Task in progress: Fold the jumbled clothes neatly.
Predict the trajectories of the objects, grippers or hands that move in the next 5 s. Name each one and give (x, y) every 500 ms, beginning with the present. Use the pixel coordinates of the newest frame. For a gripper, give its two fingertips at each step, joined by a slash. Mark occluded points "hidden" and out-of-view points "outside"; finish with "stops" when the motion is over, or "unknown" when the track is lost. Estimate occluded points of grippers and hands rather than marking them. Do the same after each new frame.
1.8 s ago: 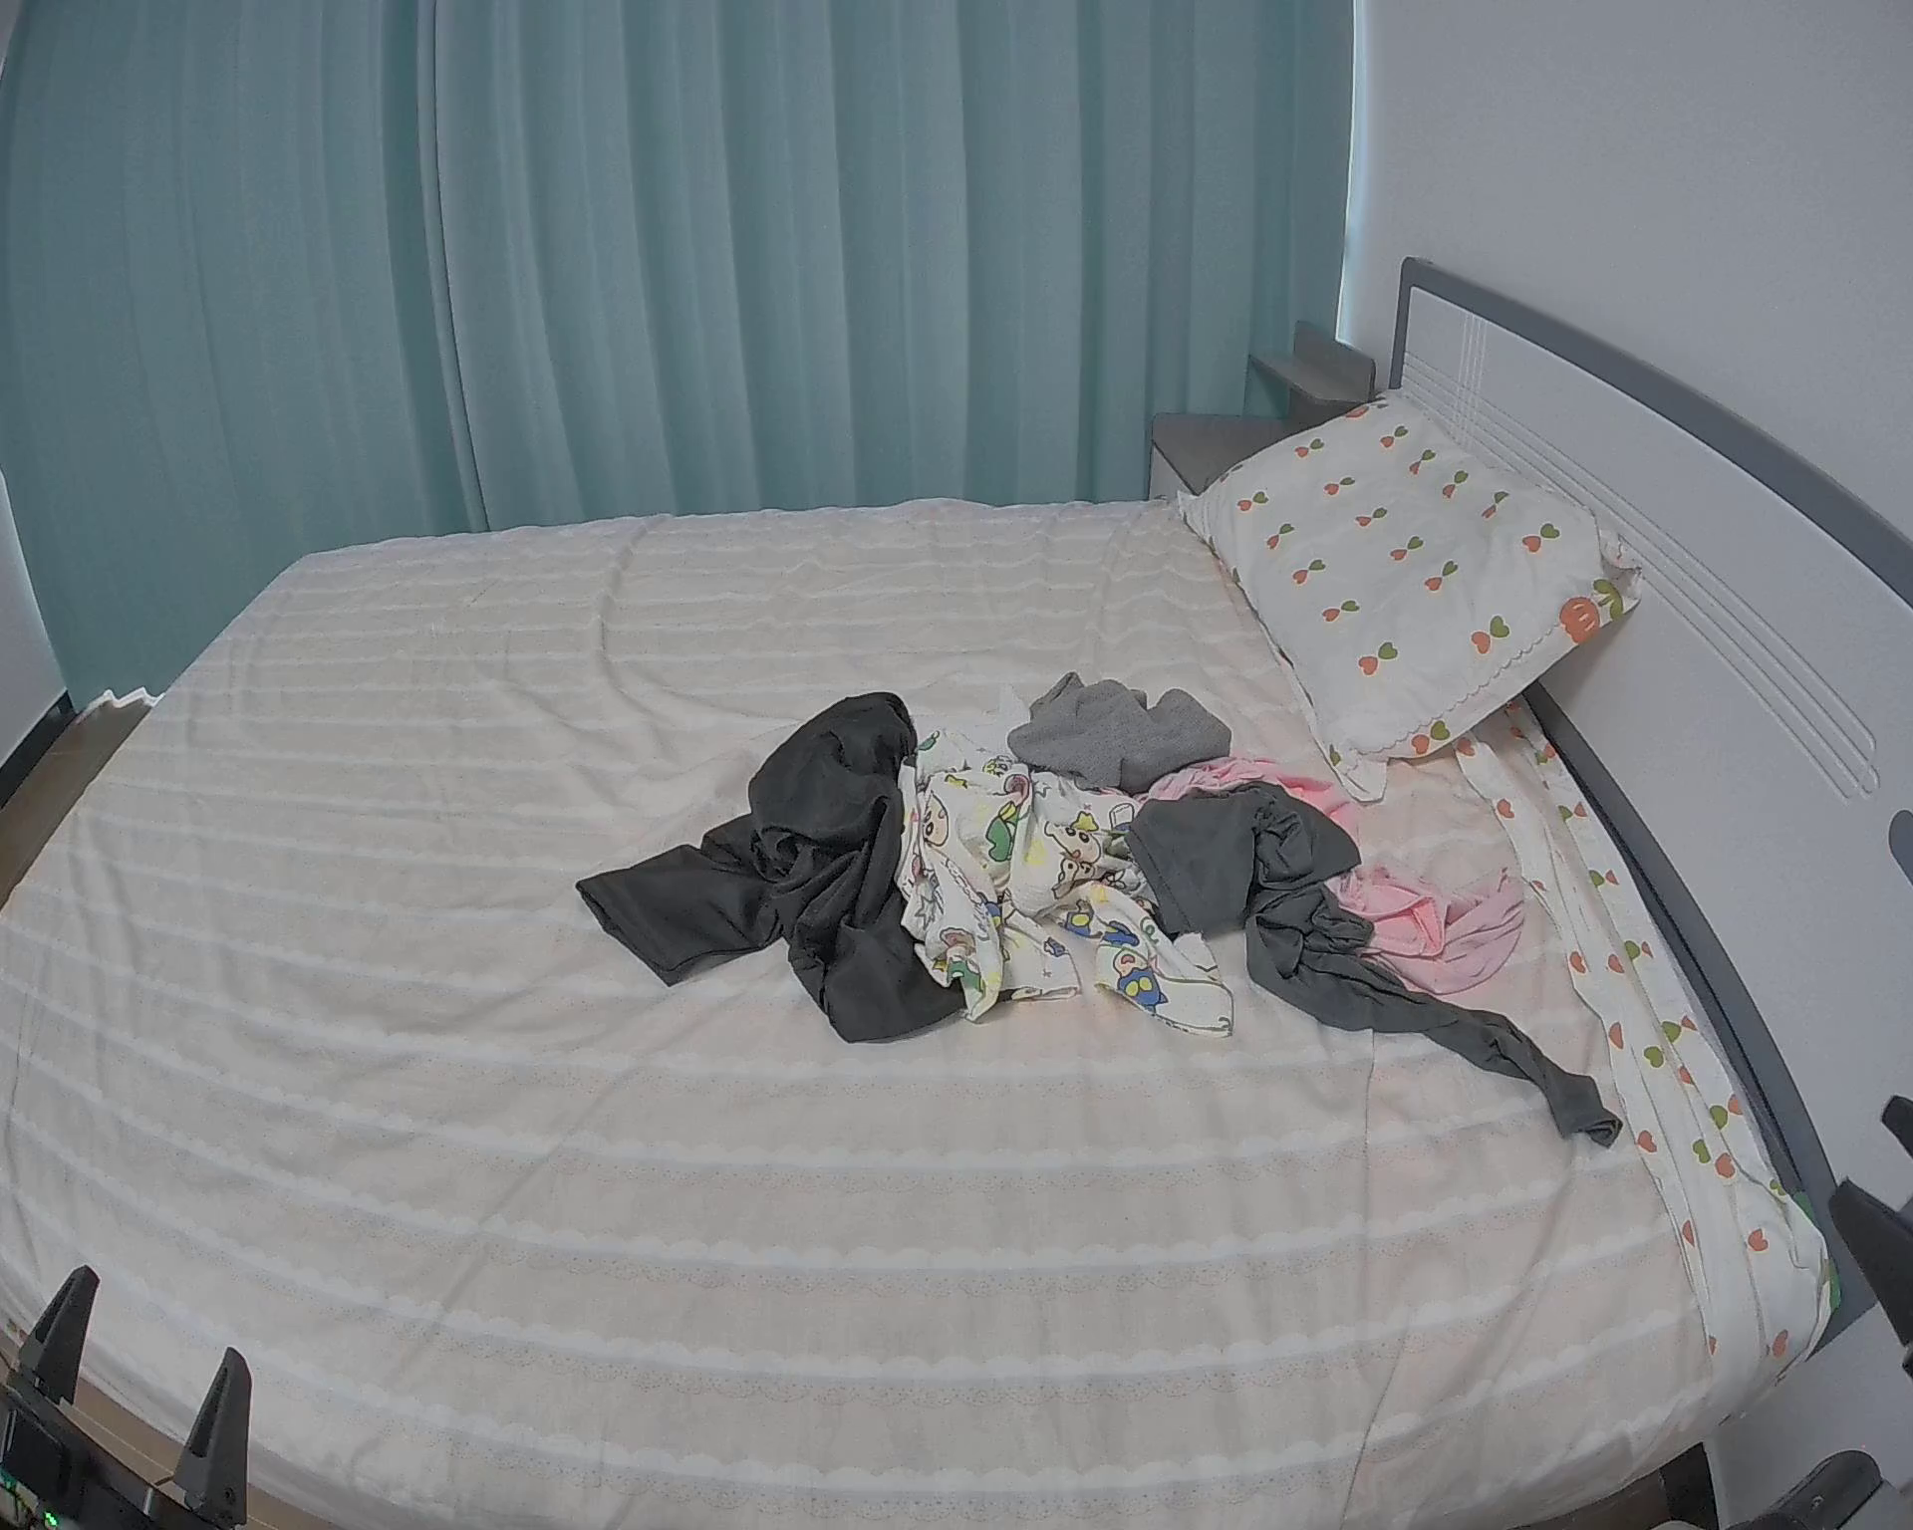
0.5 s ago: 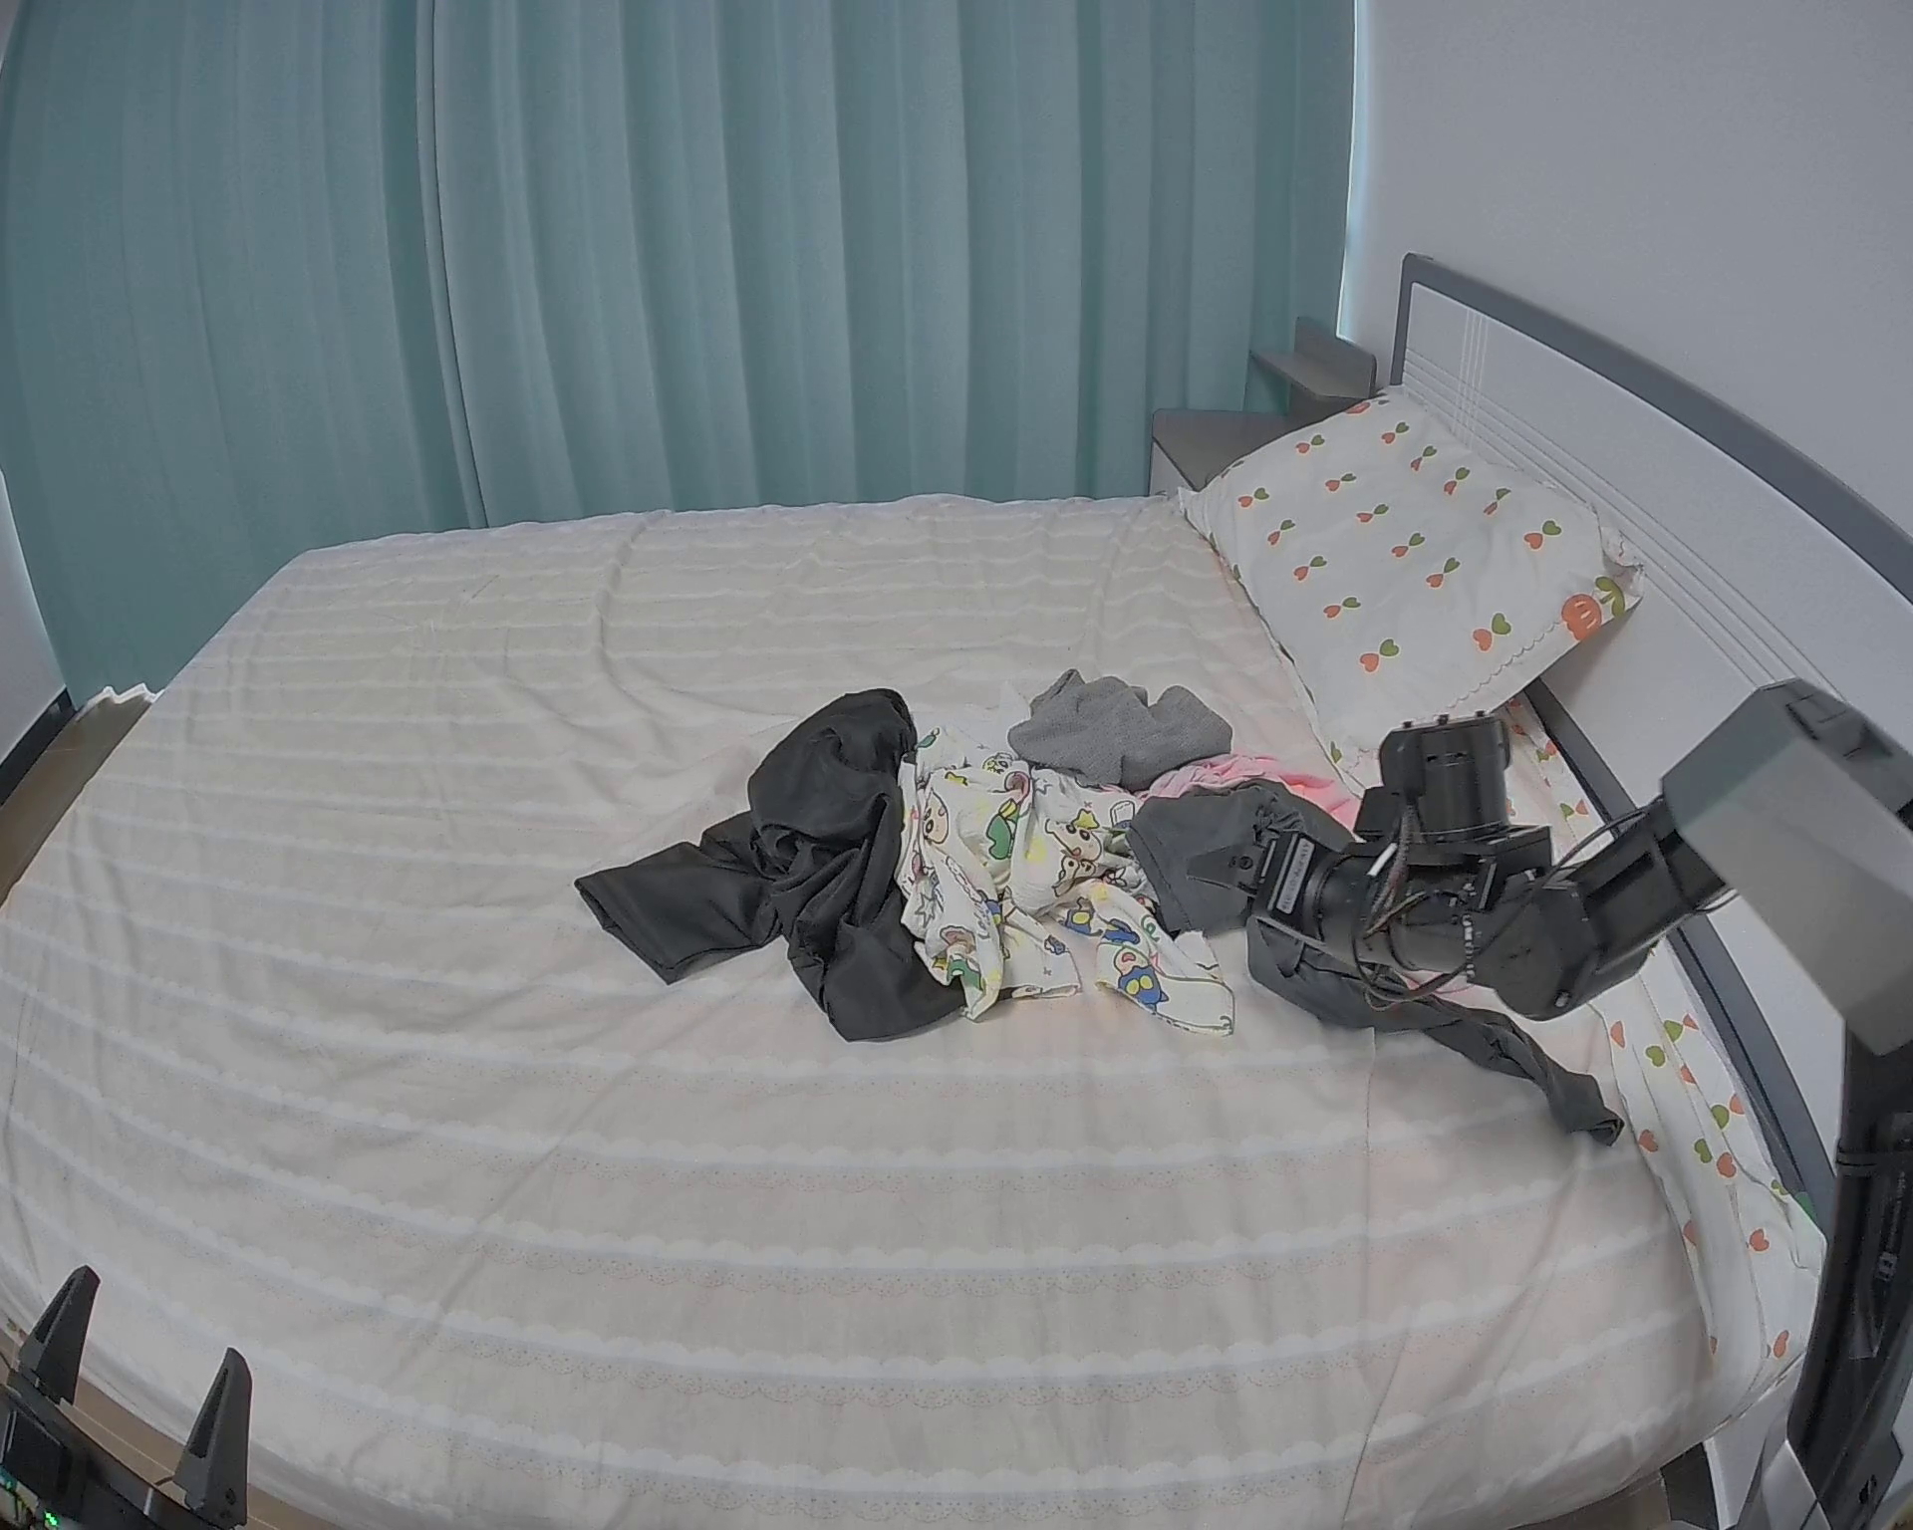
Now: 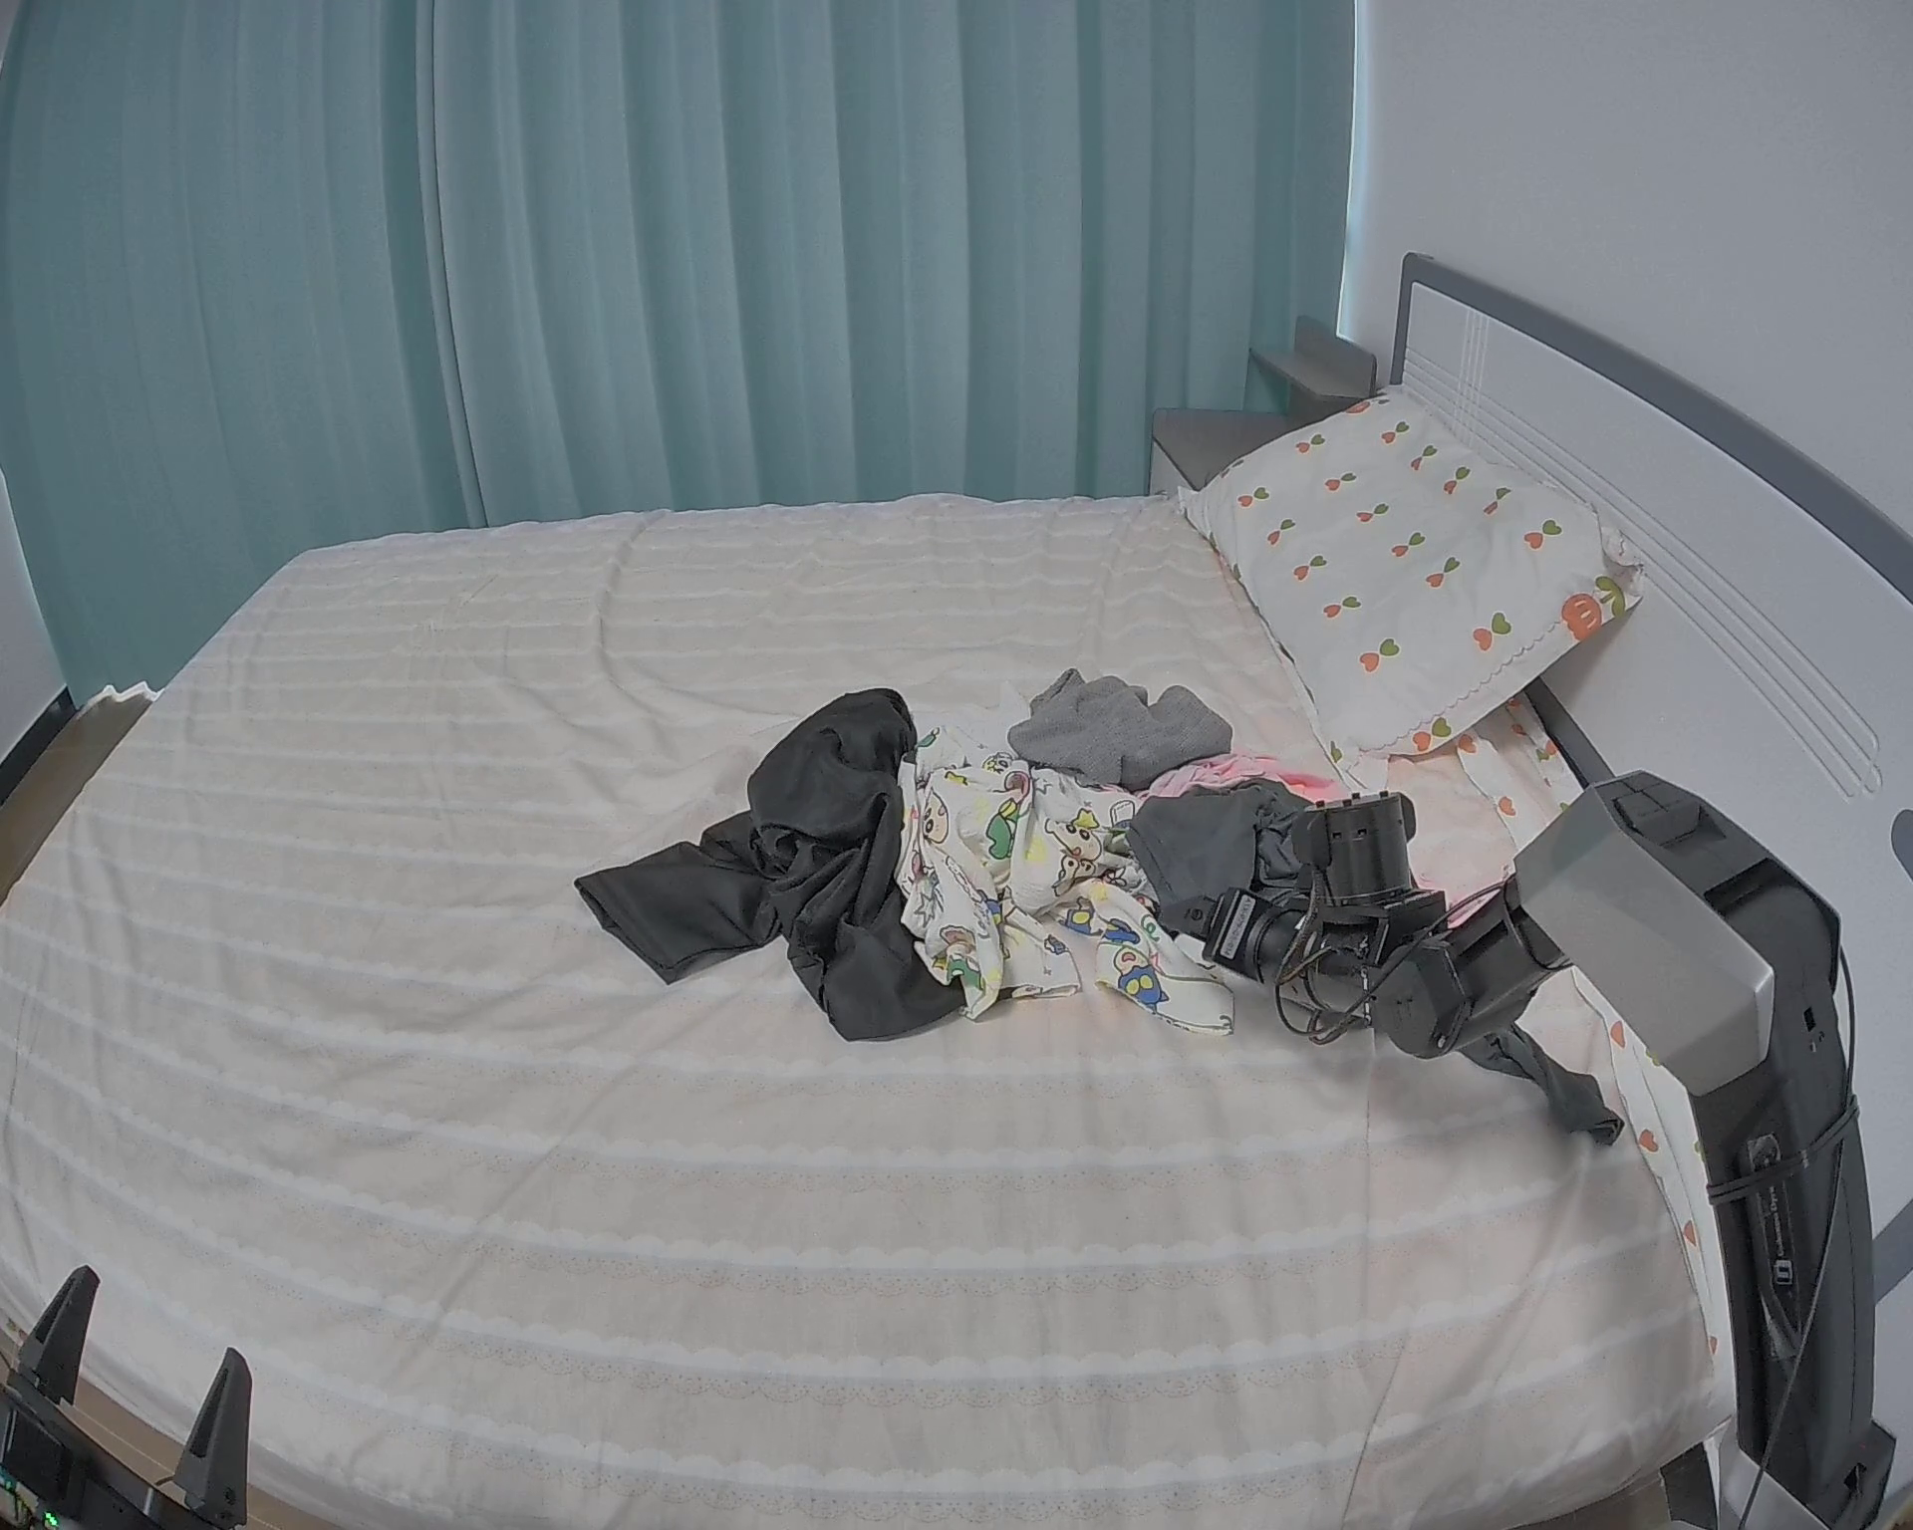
white cartoon-print pajama shirt: (1040, 888) (1040, 888) (1040, 888) (1042, 889) (1051, 898) (1072, 921) (1096, 954) (1121, 986) (1172, 941) (1172, 944) (1151, 938)
robot's left gripper: (96, 1276)/(235, 1354) (96, 1276)/(235, 1354) (96, 1276)/(235, 1354) (96, 1276)/(235, 1354) (96, 1275)/(235, 1353) (93, 1271)/(231, 1350) (57, 1104)/(162, 1238) (459, 1122)/(567, 1248) (759, 1299)/(874, 1410) (847, 1269)/(980, 1346) (907, 1203)/(1052, 1238)
robot's right gripper: (1169, 920)/(1266, 965) (1133, 959)/(1231, 993) (1151, 977)/(1176, 985) (1183, 993)/(1189, 995) (1210, 1051)/(1216, 1053) (1238, 1052)/(1243, 1053) (1228, 948)/(1233, 948) (1263, 783)/(1265, 784) (1307, 559)/(1308, 567) (1276, 539)/(1277, 547) (1239, 533)/(1240, 542)

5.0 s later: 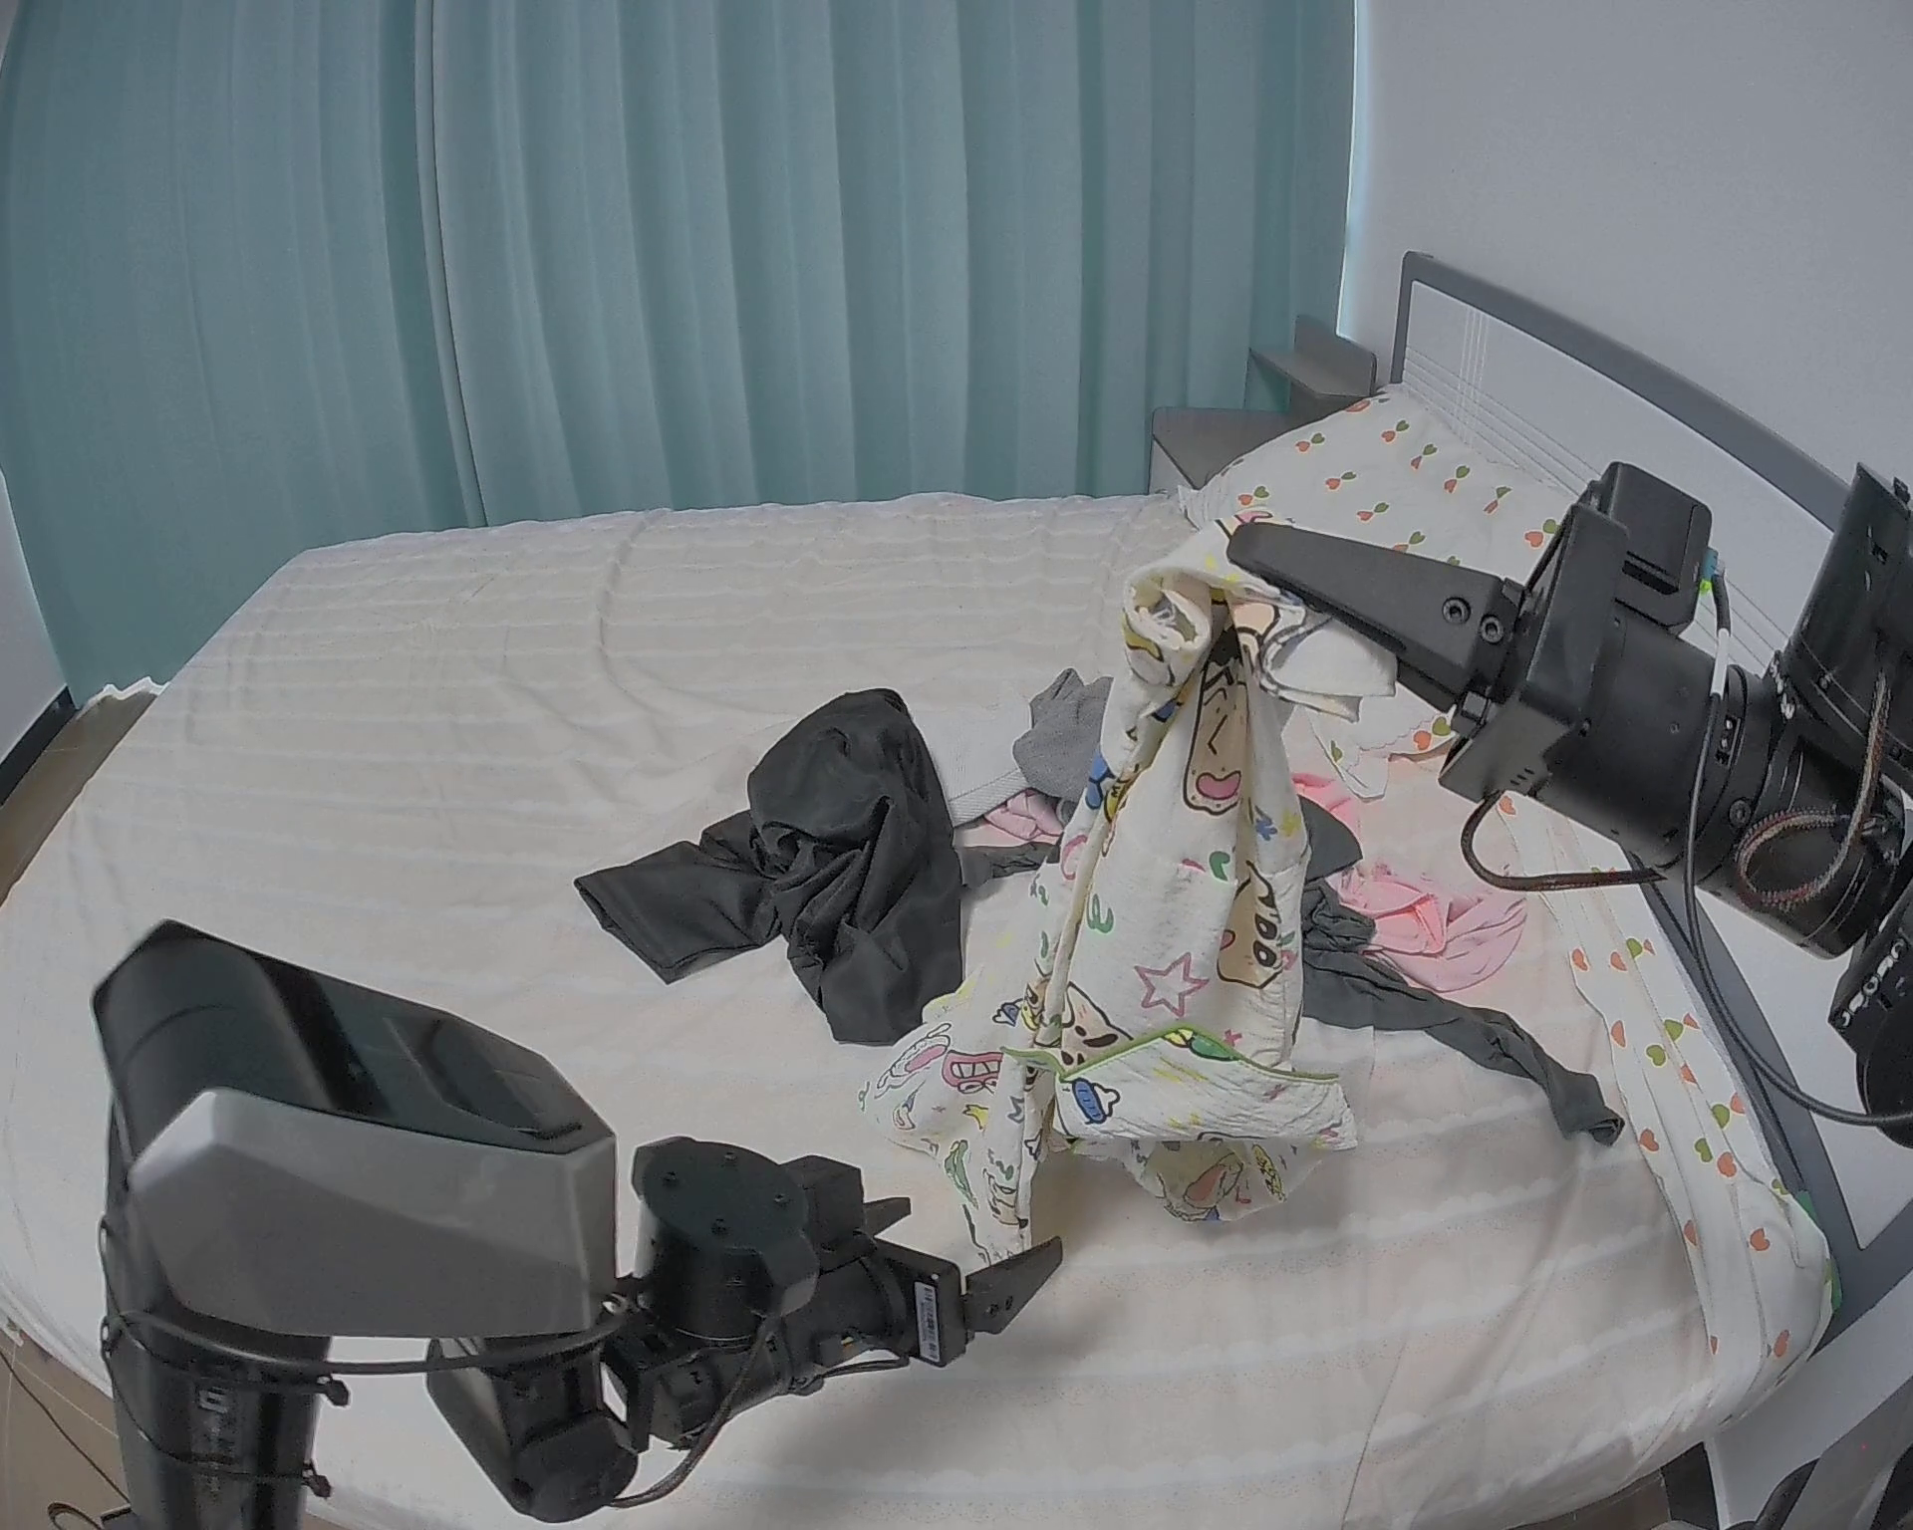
white cartoon-print pajama shirt: (1151, 938) (1152, 933) (1153, 928) (1136, 896) (1106, 845) (1079, 814) (1062, 863) (1046, 911) (1022, 906) (1009, 909) (1000, 916)
robot's left gripper: (907, 1203)/(1052, 1238) (937, 1182)/(1075, 1198) (980, 1213)/(991, 1215) (871, 1124)/(877, 1123) (671, 760)/(677, 756) (549, 520)/(555, 515) (518, 664)/(523, 659) (509, 706)/(514, 701) (510, 703)/(515, 698) (485, 688)/(490, 682) (443, 657)/(447, 652)
robot's right gripper: (1239, 533)/(1240, 542) (1216, 522)/(1217, 532) (1235, 510)/(1236, 520) (1360, 576)/(1361, 585) (1449, 616)/(1453, 620) (1470, 415)/(1473, 421) (1491, 550)/(1494, 555) (1459, 561)/(1462, 565) (1433, 577)/(1436, 582) stops

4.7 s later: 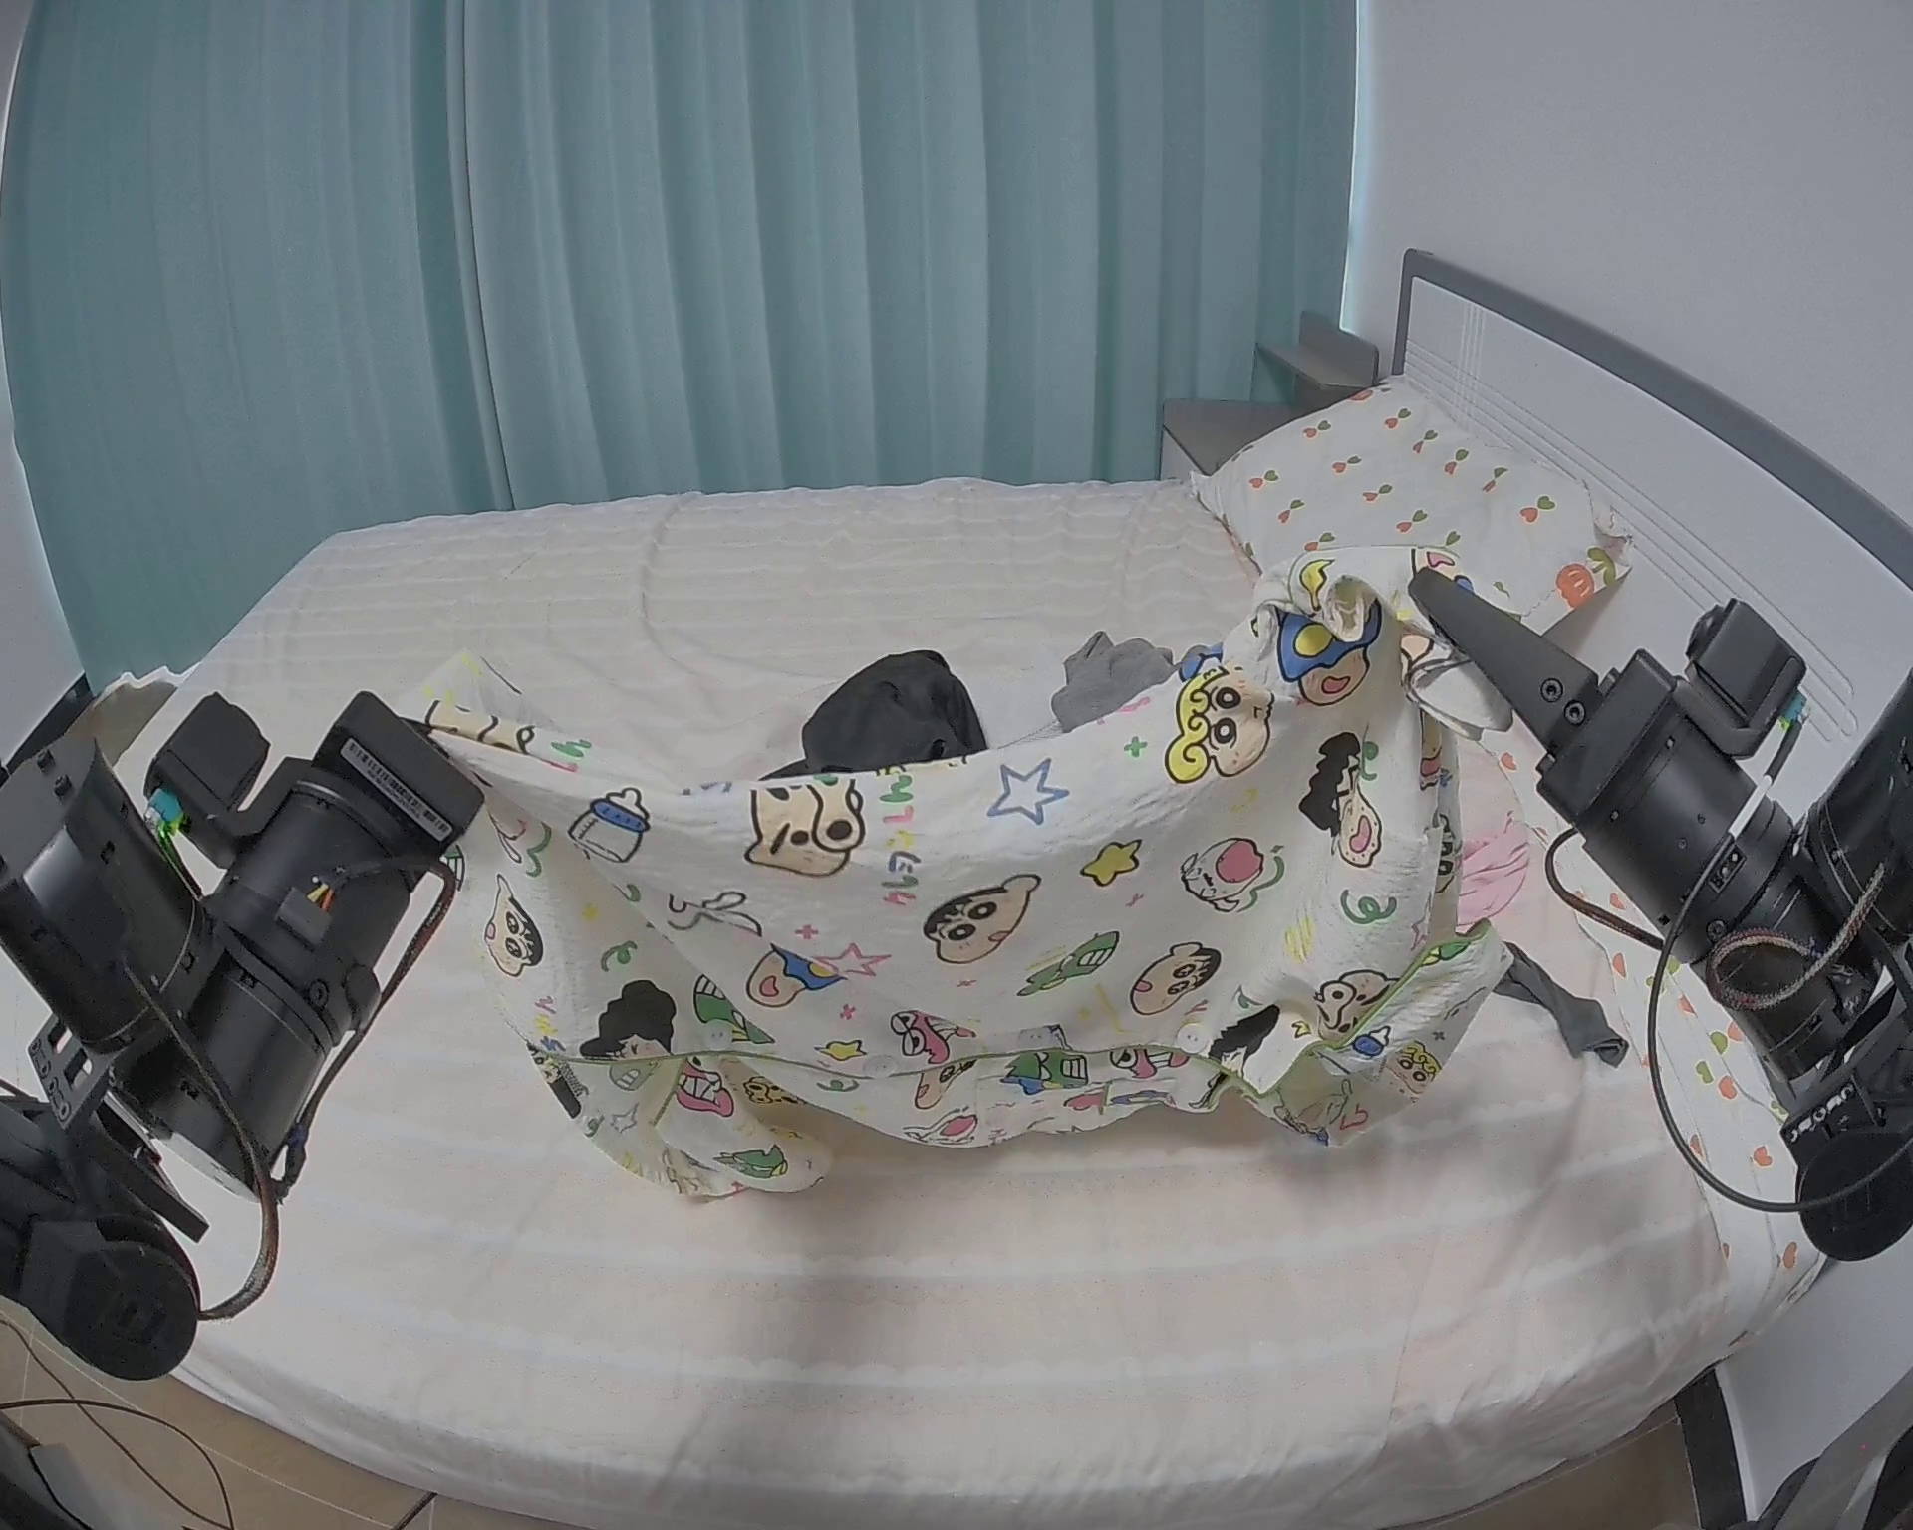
white cartoon-print pajama shirt: (1004, 909) (997, 921) (989, 933) (982, 941) (976, 941) (974, 941) (972, 939) (977, 944) (984, 951) (995, 971) (1032, 1054)
robot's left gripper: (457, 672)/(462, 666) (440, 654)/(445, 649) (427, 646)/(431, 640) (421, 646)/(426, 640) (407, 635)/(411, 629) (407, 636)/(411, 630) (405, 633)/(410, 627) (409, 642)/(413, 636) (373, 637)/(377, 631) (314, 657)/(318, 652) (306, 732)/(309, 728)
robot's right gripper: (1425, 582)/(1428, 586) (1407, 584)/(1409, 588) (1391, 590)/(1394, 594) (1385, 581)/(1388, 586) (1374, 578)/(1378, 583) (1374, 579)/(1377, 583) (1384, 559)/(1386, 564) (1385, 565)/(1388, 569) (1453, 532)/(1454, 537) (1609, 512)/(1605, 517) (1660, 596)/(1654, 602)

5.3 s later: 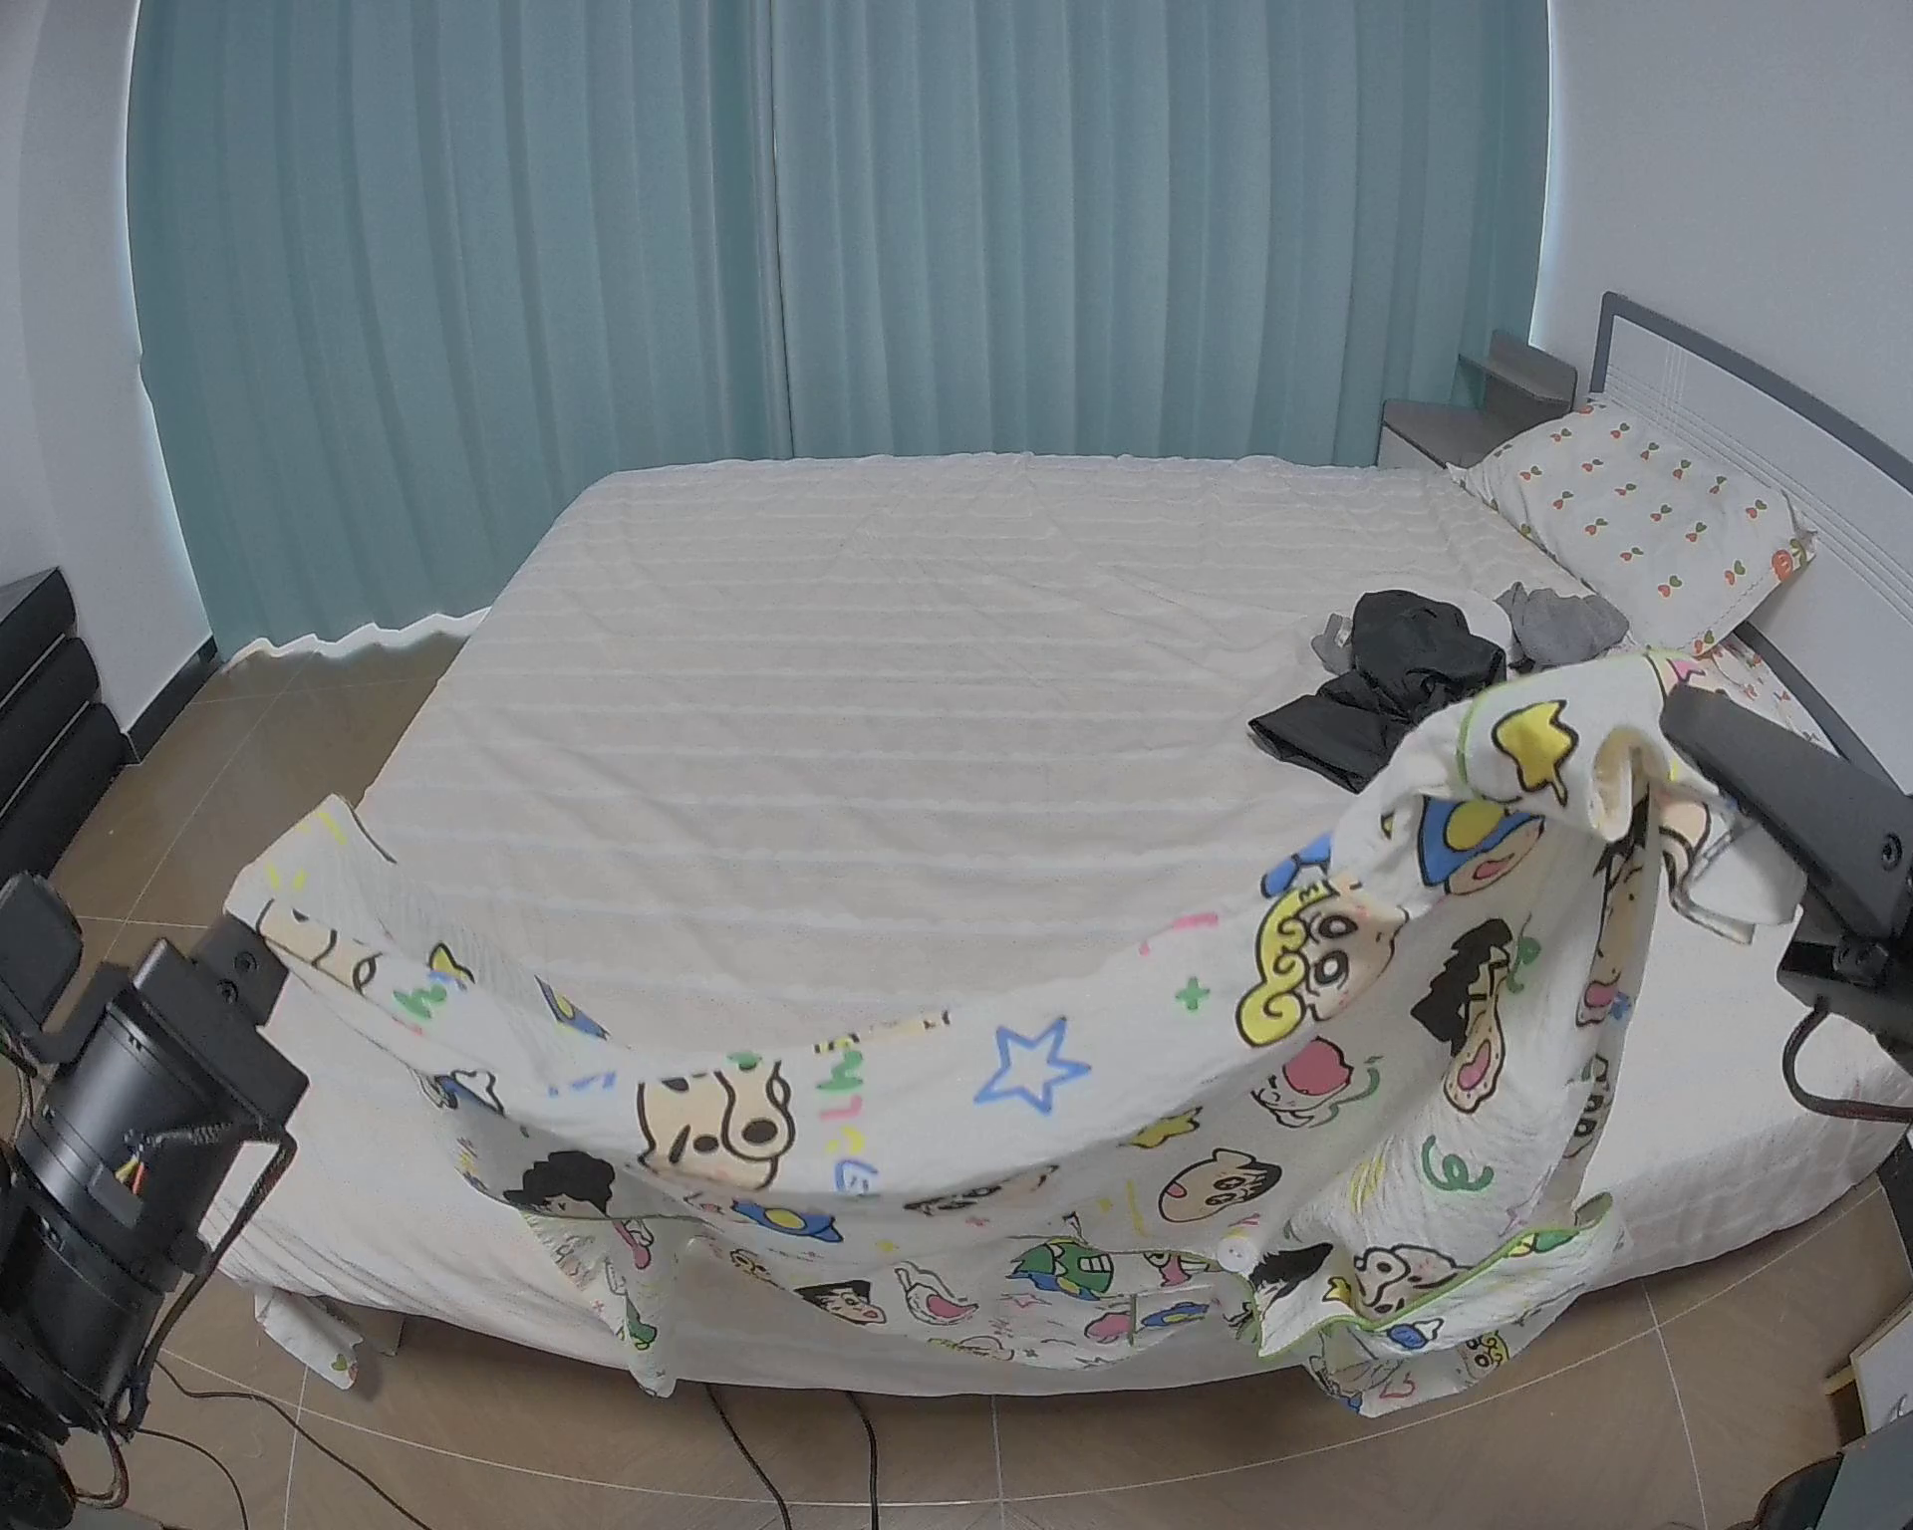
white cartoon-print pajama shirt: (1061, 1112) (1076, 1165) (1074, 1134) (1072, 1104) (1065, 1071) (1046, 1080) (1028, 1124) (1004, 1150) (998, 1177) (998, 1195) (998, 1195)
robot's left gripper: (338, 847)/(343, 844) (242, 879)/(245, 877) (224, 903)/(227, 901) (334, 920)/(339, 918) (506, 772)/(513, 768) (627, 730)/(634, 727) (696, 794)/(702, 792) (684, 837)/(689, 835) (614, 880)/(676, 858) (547, 902)/(650, 860) (536, 925)/(638, 868)
robot's right gripper: (1694, 713)/(1686, 719) outside outside (1690, 649)/(1685, 656) (1508, 588)/(1511, 594) (1382, 564)/(1388, 568) (1283, 664)/(1289, 667) (1233, 719)/(1239, 721) (1139, 757)/(1212, 789) (1192, 791)/(1275, 850) (1273, 855)/(1354, 917)

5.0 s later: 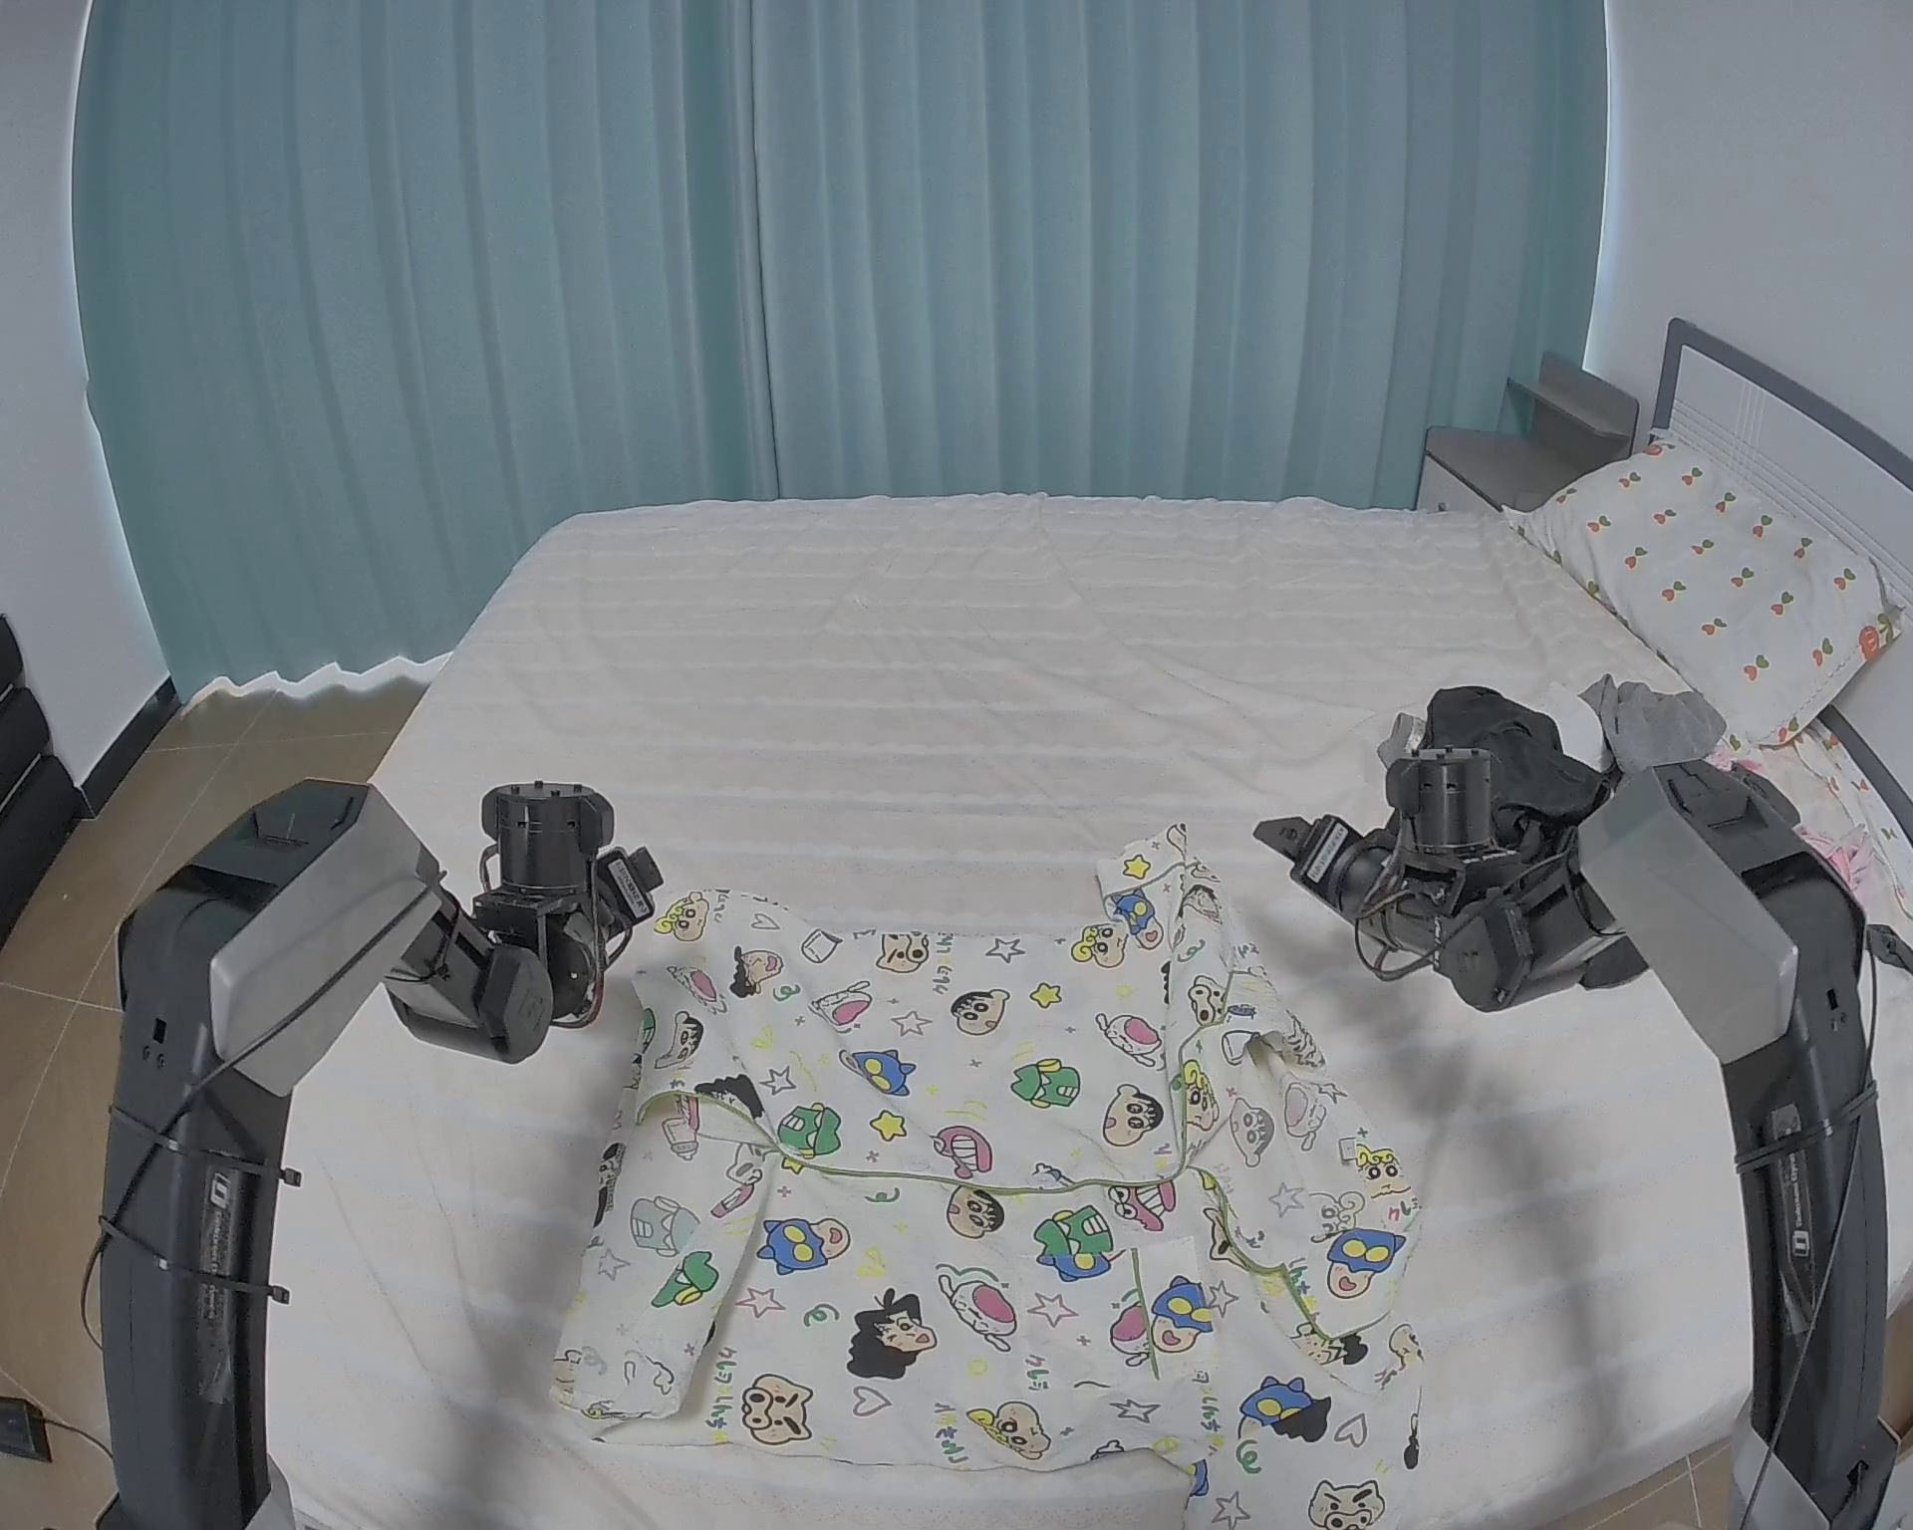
white cartoon-print pajama shirt: (998, 1195) (998, 1195) (998, 1195) (1002, 1195) (1021, 1195) (1040, 1195) stops
robot's left gripper: (536, 925)/(638, 868) (532, 1046)/(626, 968) (552, 1118)/(625, 1022) (549, 1128)/(622, 1033) (546, 1138)/(619, 1044) (539, 1139)/(613, 1045) (552, 1165)/(628, 1073) (604, 1297)/(694, 1223) (664, 1351)/(782, 1302) (682, 1322)/(809, 1288) (716, 1289)/(739, 1283)
robot's right gripper: (1273, 855)/(1354, 917) (1340, 1055)/(1425, 1099) (1339, 1180)/(1424, 1199) (1362, 1179)/(1368, 1180) (1451, 1143)/(1454, 1144) (1526, 1141)/(1530, 1141) (1544, 1139)/(1552, 1140) (1489, 1076)/(1582, 1112) (1453, 1062)/(1534, 1109) (1444, 1076)/(1525, 1116) (1434, 1094)/(1517, 1132)

